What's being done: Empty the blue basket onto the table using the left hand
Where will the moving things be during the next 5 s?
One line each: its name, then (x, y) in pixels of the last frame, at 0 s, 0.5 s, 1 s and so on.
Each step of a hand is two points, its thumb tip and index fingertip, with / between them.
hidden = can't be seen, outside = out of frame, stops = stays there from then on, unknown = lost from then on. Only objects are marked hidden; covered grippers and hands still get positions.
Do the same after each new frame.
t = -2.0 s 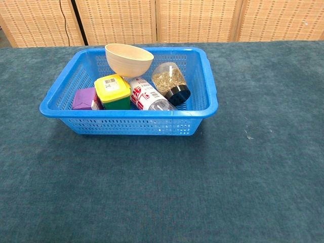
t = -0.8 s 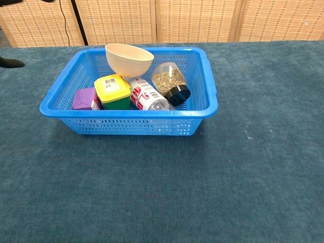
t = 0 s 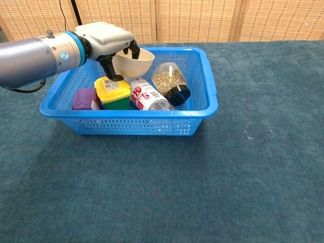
beige bowl: (131, 61) (125, 27) (36, 4) (19, 74) (16, 90) (18, 93) stops
green container with yellow lid: (114, 95) (114, 95) (114, 95) (114, 95) (114, 95) (114, 95) (114, 95) (115, 93) (100, 56) (44, 34) (6, 54)
left robot hand: (123, 78)/(135, 58) (125, 54)/(127, 35) (45, 27)/(38, 0) (7, 79)/(13, 58) (32, 75)/(47, 27) (81, 84)/(97, 33) (113, 99)/(124, 53) (118, 102)/(125, 69) (103, 69)/(110, 37) (47, 47)/(54, 13) (6, 66)/(14, 36)

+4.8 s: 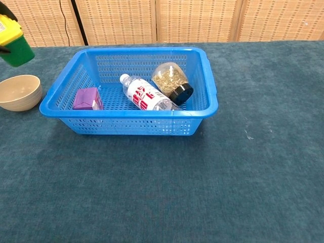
green container with yellow lid: (9, 40) (1, 76) (10, 84) (15, 88) (15, 88) hidden (15, 88) stops
clear jar with black lid: (172, 83) (172, 83) (172, 83) (172, 83) (172, 83) (172, 83) (174, 84) (175, 82) (167, 59) (91, 31) (18, 61)
left robot hand: (10, 52)/(17, 21) (0, 88)/(10, 59) (18, 80)/(36, 30) (55, 77)/(78, 18) (115, 84)/(137, 28) (160, 93)/(172, 43) (173, 97)/(180, 55) (177, 93)/(182, 61) (170, 70)/(174, 40) (92, 44)/(99, 11) outside

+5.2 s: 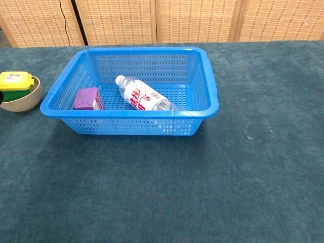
clear jar with black lid: (0, 86) (0, 120) (0, 125) stops
clear water bottle with red and white label: (147, 98) (147, 98) (147, 98) (147, 98) (147, 98) (148, 103) (151, 71) (80, 52) (23, 97) (23, 128) (34, 137)
left robot hand: outside (0, 106)/(4, 55) (30, 76)/(38, 22) (119, 91)/(155, 37) (134, 110)/(172, 67) (140, 112)/(159, 96) (149, 84)/(162, 57) (76, 68)/(89, 36) (13, 112)/(33, 83) (0, 134)/(42, 81) (24, 115)/(69, 50)

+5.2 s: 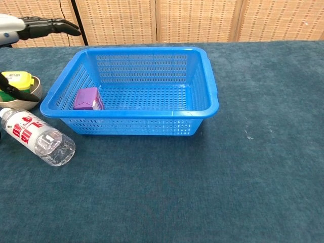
purple drink carton: (89, 103) (89, 103) (89, 103) (90, 103) (93, 99) (99, 82) (119, 63) (128, 105) (124, 164) (121, 181) (126, 179)
left robot hand: (39, 100)/(80, 34) (88, 98)/(122, 48) (92, 111)/(126, 71) (85, 111)/(119, 79) (93, 104)/(114, 83) (102, 85)/(111, 78) (118, 67)/(132, 57) (123, 113)/(143, 103) (114, 174)/(153, 150) (92, 166)/(155, 110) (74, 130)/(133, 59)

